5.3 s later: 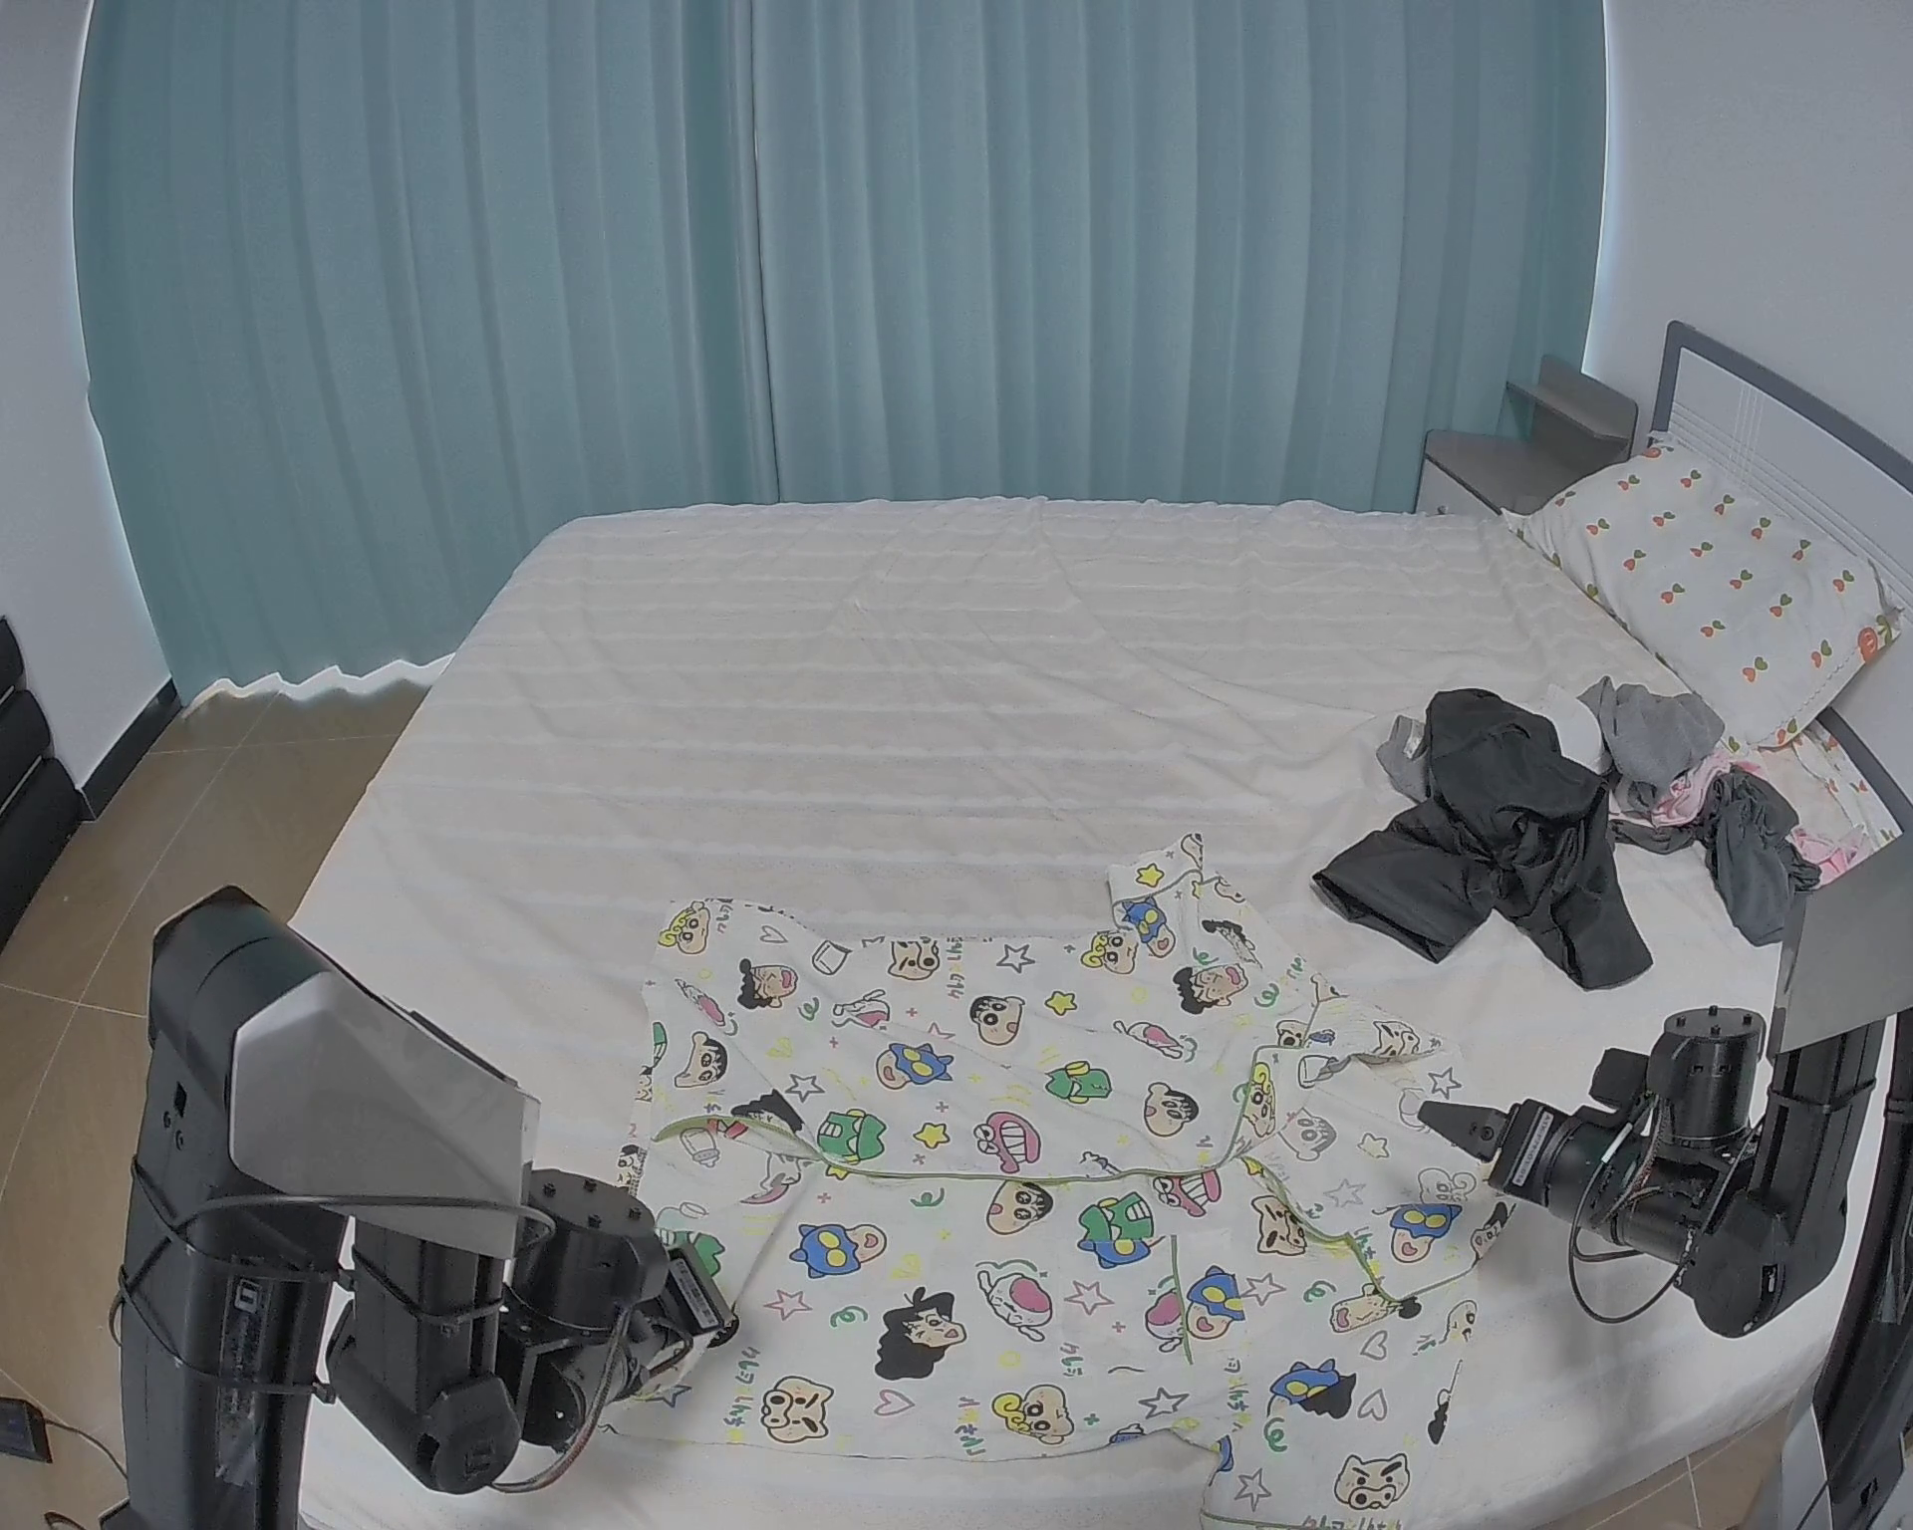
white cartoon-print pajama shirt: (1046, 1195) (1043, 1196) (1040, 1197) (1037, 1198) (1037, 1198) (1031, 1234) stops
robot's left gripper: (661, 1250)/(667, 1248) (613, 1165)/(618, 1163) (572, 1170)/(639, 1135) (557, 1178)/(642, 1106) (567, 1184)/(640, 1101) (574, 1191)/(643, 1105) (571, 1202)/(640, 1115) (569, 1206)/(638, 1119) (564, 1204)/(633, 1117) (565, 1205)/(634, 1117) (571, 1223)/(643, 1137)
robot's right gripper: (1425, 1112)/(1509, 1146) (1417, 1122)/(1503, 1153) (1416, 1123)/(1503, 1153) (1418, 1042)/(1502, 1077) (1347, 885)/(1433, 937) (1256, 908)/(1342, 956) (1223, 932)/(1309, 977) (1247, 945)/(1251, 949) (1314, 914)/(1317, 917) (1325, 895)/(1355, 927) (1337, 925)/(1413, 1000)

